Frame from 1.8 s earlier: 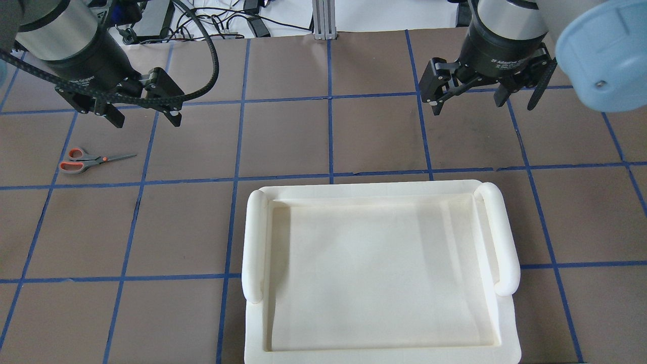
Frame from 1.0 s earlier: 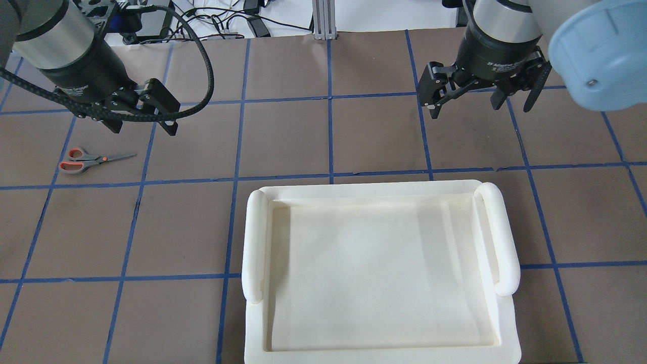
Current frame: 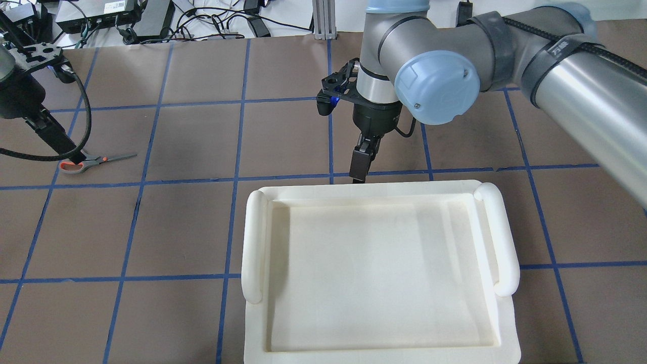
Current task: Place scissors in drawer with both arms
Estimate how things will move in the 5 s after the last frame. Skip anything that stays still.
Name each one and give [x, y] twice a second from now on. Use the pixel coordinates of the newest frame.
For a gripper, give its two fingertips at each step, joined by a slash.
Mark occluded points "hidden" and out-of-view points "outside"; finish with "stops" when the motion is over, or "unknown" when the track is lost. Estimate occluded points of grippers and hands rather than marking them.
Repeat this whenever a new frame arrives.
robot's left gripper: [65, 138]/[85, 160] [65, 143]/[77, 168] [79, 147]/[84, 173] [88, 143]/[89, 169] [97, 145]/[95, 171] [101, 149]/[95, 175] [102, 152]/[95, 178] [102, 152]/[95, 176] [101, 154]/[97, 170] [99, 155]/[96, 165] [98, 149]/[95, 159]
robot's right gripper: [360, 183]/[374, 153] [361, 192]/[357, 160] [359, 201]/[353, 169] [361, 209]/[354, 177] [361, 206]/[354, 175] [357, 201]/[352, 169] [365, 181]/[361, 147] [363, 167]/[360, 132] [366, 168]/[363, 133] [368, 179]/[364, 145] [367, 182]/[363, 151]

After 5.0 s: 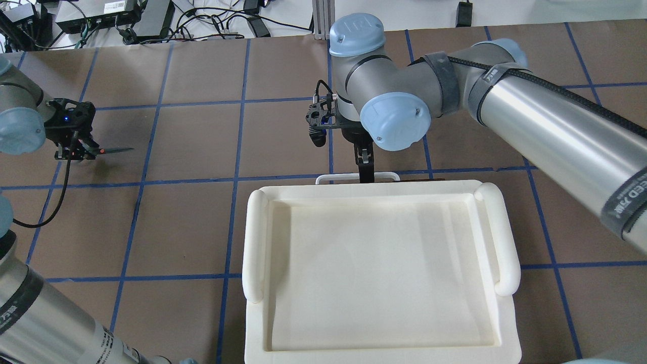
orange-handled scissors: [87, 153] [94, 146] [101, 142] [107, 139] [110, 138] stops
wooden drawer with white handle: [359, 227] [358, 220] [357, 212] [356, 205] [355, 196] [353, 184] [358, 175] [359, 174] [358, 172] stops
robot's left gripper: [98, 149]/[95, 159] [104, 143]/[101, 153] [106, 142]/[102, 152] [116, 137]/[112, 147] [119, 136]/[115, 146] [120, 137]/[116, 147] stops
robot's right gripper: [367, 182]/[363, 152] [364, 173]/[360, 145] [364, 168]/[360, 140] [362, 159]/[358, 131] [358, 148]/[354, 121] [356, 138]/[353, 112] [363, 131]/[360, 106] [363, 129]/[360, 104] [362, 129]/[360, 104] [361, 128]/[359, 103] [360, 124]/[358, 99]

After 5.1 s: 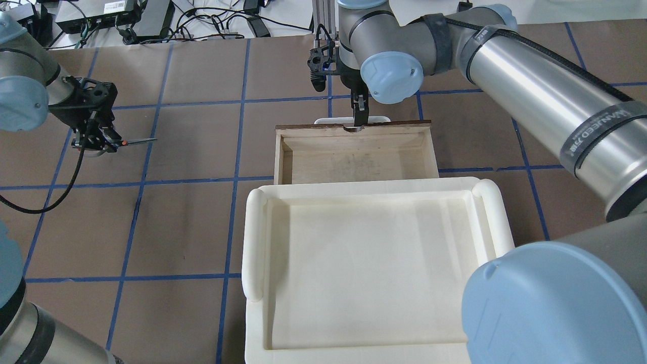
orange-handled scissors: [111, 143] [111, 143] [111, 142] [111, 138] [122, 126] [171, 120] [247, 134] [297, 148] [321, 158] [330, 164] [340, 171]
robot's left gripper: [120, 142]/[116, 152] [120, 142]/[116, 152] [120, 142]/[116, 152] [118, 138]/[114, 149] [129, 124]/[125, 135] [183, 117]/[180, 129] [251, 130]/[251, 143] [298, 146]/[300, 159] [323, 154]/[326, 167] [338, 166]/[341, 178] [342, 169]/[345, 181]
robot's right gripper: [360, 123]/[357, 98] [358, 123]/[356, 98] [359, 121]/[357, 91] [382, 101]/[386, 66] [421, 97]/[444, 63] [450, 97]/[497, 73] [455, 106]/[512, 93] [449, 108]/[508, 101] stops

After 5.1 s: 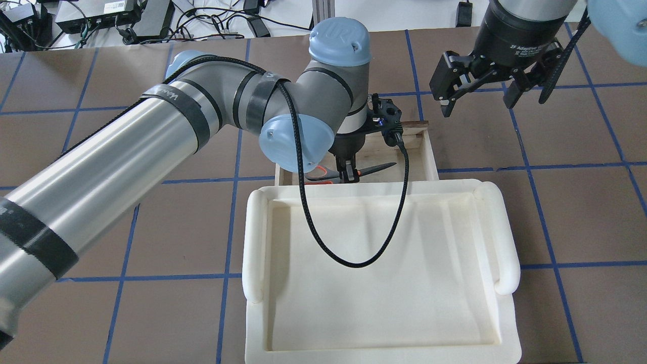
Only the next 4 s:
robot's left gripper: [344, 172]/[347, 184] [347, 180]/[350, 192] [346, 182]/[350, 195] [347, 163]/[355, 193] [322, 130]/[337, 160] [247, 106]/[274, 125] [189, 108]/[236, 117] [154, 120]/[209, 120] [152, 118]/[208, 115]
robot's right gripper: [447, 112]/[505, 104] [447, 111]/[504, 103] [437, 105]/[494, 100] [436, 101]/[493, 96] [437, 101]/[494, 96] [436, 102]/[493, 97] [437, 101]/[495, 97] [448, 99]/[508, 96] [449, 101]/[509, 98]

